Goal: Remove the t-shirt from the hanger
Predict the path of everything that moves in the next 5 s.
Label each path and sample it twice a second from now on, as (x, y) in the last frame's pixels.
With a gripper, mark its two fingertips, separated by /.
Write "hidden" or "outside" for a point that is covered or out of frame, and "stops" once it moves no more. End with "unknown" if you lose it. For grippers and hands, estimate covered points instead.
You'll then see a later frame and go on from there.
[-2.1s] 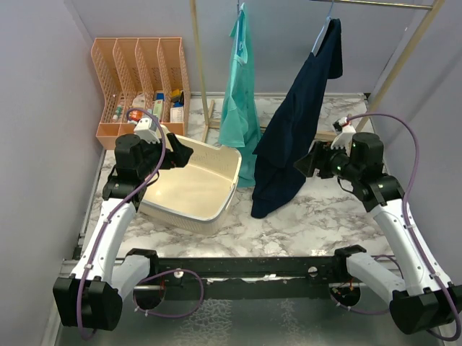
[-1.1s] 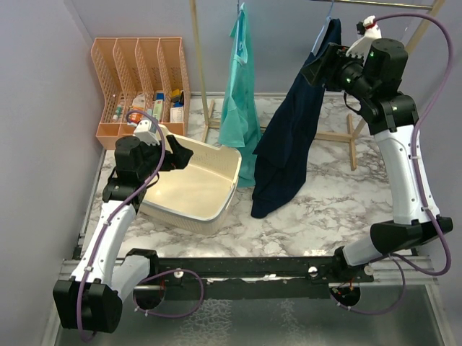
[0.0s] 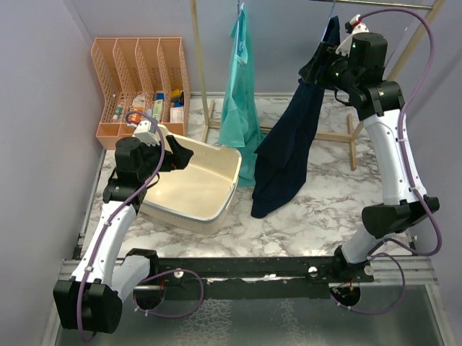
navy t-shirt: (292, 133) (300, 119) (300, 119) (302, 117) (305, 108) (313, 123) (309, 156) (301, 185) (297, 185) (294, 183) (293, 180)
light blue wire hanger: (326, 36) (323, 43) (325, 43) (329, 40) (332, 32) (334, 54) (310, 98) (278, 139) (271, 144) (271, 139) (272, 134)
robot's left gripper: (173, 152)/(192, 151) (176, 153)/(193, 152) (179, 152)/(191, 151) (182, 152)/(189, 152) (182, 152)/(190, 152) (187, 143)/(200, 145) (223, 91)/(228, 118) (267, 102)/(258, 131) (273, 131)/(273, 131) (273, 135)/(273, 135) (271, 118)/(271, 118)
robot's right gripper: (303, 70)/(319, 74) (323, 89)/(339, 92) (333, 75)/(336, 76) (333, 69)/(333, 69) (341, 57)/(341, 57) (350, 81)/(350, 81) (347, 140)/(347, 140) (318, 173)/(318, 173) (315, 172)/(315, 172) (313, 175)/(323, 163) (333, 186)/(345, 180)

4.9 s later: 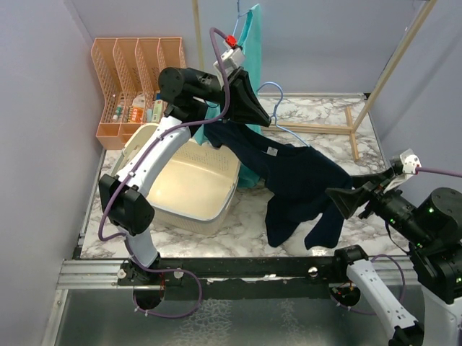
navy t-shirt: (292, 180) (297, 179) (306, 173) (293, 182) (276, 192) (273, 194) (273, 194) (279, 191) (283, 194) stops
teal t-shirt: (240, 105) (240, 105) (238, 107) (238, 103) (239, 94) stops
light blue wire hanger: (271, 134) (273, 133) (273, 124) (281, 133) (280, 167) (284, 179) (284, 179) (321, 167) (363, 145) (350, 105) (331, 58)
robot's left gripper: (271, 121)/(271, 121) (270, 120)/(270, 120) (256, 105)/(256, 105) (265, 110)/(265, 110) (274, 146)/(274, 146) (277, 159)/(277, 159) (277, 159)/(277, 159) (285, 146)/(270, 158) (272, 121)/(262, 131) (218, 90)/(242, 105) (179, 114)/(192, 118)
robot's right gripper: (328, 184)/(344, 175) (351, 178)/(351, 178) (379, 180)/(379, 180) (354, 181)/(367, 181) (341, 171)/(352, 163) (316, 166)/(327, 158) (313, 181)/(315, 179) (346, 176)/(346, 176) (381, 164)/(381, 164) (362, 131)/(362, 131) (325, 64)/(325, 64)

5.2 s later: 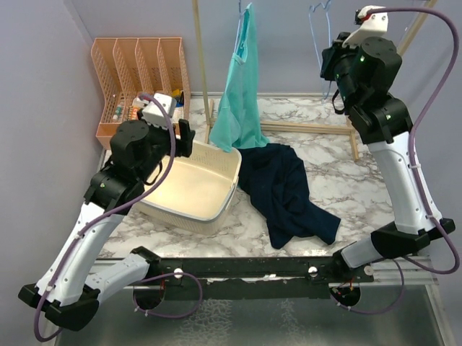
navy t-shirt: (284, 195) (284, 195) (284, 195) (284, 195) (284, 195) (283, 193) (270, 180) (246, 146) (230, 115) (220, 108) (205, 161)
teal t-shirt: (239, 95) (239, 95) (239, 95) (239, 95) (239, 95) (239, 95) (239, 95) (240, 97) (242, 103) (243, 107) (238, 106)
robot's left gripper: (171, 124)/(193, 130) (158, 143)/(181, 147) (164, 155)/(186, 159) (155, 160)/(177, 163) (152, 161)/(175, 163) (152, 161)/(174, 163) (148, 162)/(170, 163) (133, 164)/(156, 162) stops
robot's right gripper: (327, 50)/(327, 50) (327, 52)/(329, 53) (325, 81)/(351, 83) (288, 176)/(310, 176) (269, 191)/(290, 189) (270, 198)/(281, 197) (258, 156)/(258, 156) (231, 81)/(231, 81) (230, 26)/(230, 26) (213, 27)/(213, 26) (189, 157)/(195, 152)

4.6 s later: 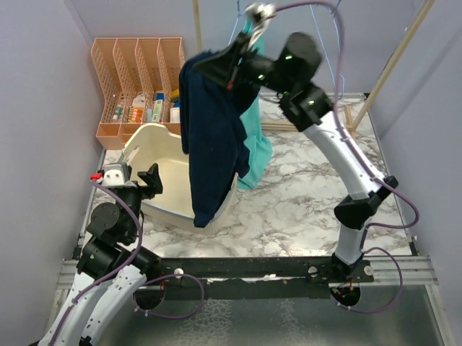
navy t-shirt: (212, 130) (203, 169) (201, 178) stops
teal t-shirt: (243, 107) (237, 105) (237, 105) (238, 105) (238, 105) (238, 105) (238, 105) (238, 105) (239, 106) (242, 109) (253, 110)
light blue wire hanger: (240, 35) (240, 36) (240, 36) (240, 36) (240, 36) (240, 36) (240, 36) (240, 36) (242, 36) (244, 35) (262, 35)
robot's left gripper: (132, 165)/(155, 162) (134, 164)/(158, 162) (172, 152)/(192, 156) (216, 135)/(232, 143) (235, 151)/(245, 159) (234, 154)/(234, 154) (200, 164)/(200, 164) (167, 177)/(195, 179) (155, 170)/(181, 168) (157, 170)/(184, 169) (161, 171)/(187, 170)
robot's right gripper: (192, 66)/(192, 66) (197, 162)/(207, 153) (247, 157)/(263, 144) (270, 170)/(288, 160) (281, 174)/(300, 165) (281, 174)/(300, 166) (277, 175)/(296, 166) (255, 165)/(278, 153) (211, 86)/(237, 80) (230, 67)/(246, 66) (260, 63)/(269, 62)

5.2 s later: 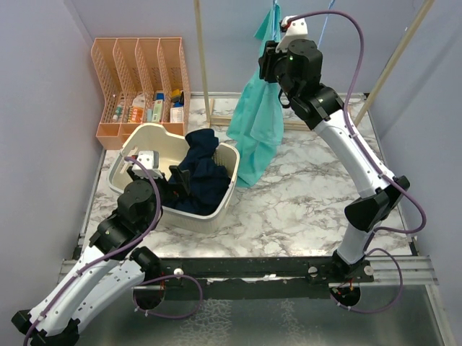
teal t-shirt: (258, 110) (262, 111) (263, 111) (266, 105) (269, 98) (273, 91) (286, 104) (296, 141) (297, 180) (296, 193) (296, 196)
light blue wire hanger: (273, 35) (283, 36) (282, 37) (283, 35) (284, 31) (288, 28) (301, 41) (298, 84) (283, 140) (281, 161) (278, 166)
robot's left gripper: (162, 170)/(188, 170) (164, 170)/(189, 170) (165, 170)/(190, 171) (165, 171)/(190, 171) (167, 171)/(191, 172) (169, 171)/(193, 172) (176, 169)/(200, 173) (193, 146)/(218, 157) (236, 125)/(249, 150) (272, 144)/(268, 172) (283, 144)/(276, 165)
robot's right gripper: (262, 58)/(271, 58) (270, 48)/(281, 47) (275, 52)/(286, 52) (287, 58)/(287, 58) (289, 49)/(289, 49) (299, 45)/(299, 45) (314, 55)/(314, 55) (319, 105)/(319, 105) (303, 171)/(303, 171) (306, 185)/(306, 185) (305, 186)/(305, 186)

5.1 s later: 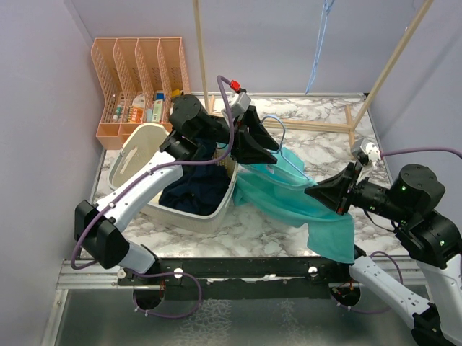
teal t-shirt: (296, 196) (292, 194) (288, 188) (284, 180) (283, 172) (278, 168) (271, 170) (258, 178) (250, 183) (252, 181) (257, 169)
light blue wire hanger: (278, 166) (272, 169) (270, 157) (265, 142) (260, 131) (256, 126) (265, 129) (283, 144) (289, 159) (295, 158) (323, 146)
robot's left gripper: (282, 149)/(279, 159) (280, 155)/(280, 155) (276, 142)/(276, 142) (266, 128)/(266, 128) (255, 117)/(255, 117) (247, 113)/(247, 113) (248, 106)/(248, 106) (281, 124)/(281, 124) (289, 138)/(289, 138) (292, 139)/(291, 142) (270, 108)/(275, 133)
robot's right gripper: (305, 186)/(305, 186) (304, 187)/(305, 186) (315, 192)/(327, 180) (331, 185)/(331, 185) (359, 179)/(359, 179) (355, 176)/(355, 176) (349, 177)/(349, 177) (341, 170)/(353, 166) (324, 168)/(337, 161) (322, 170)/(322, 170) (345, 163)/(345, 163)

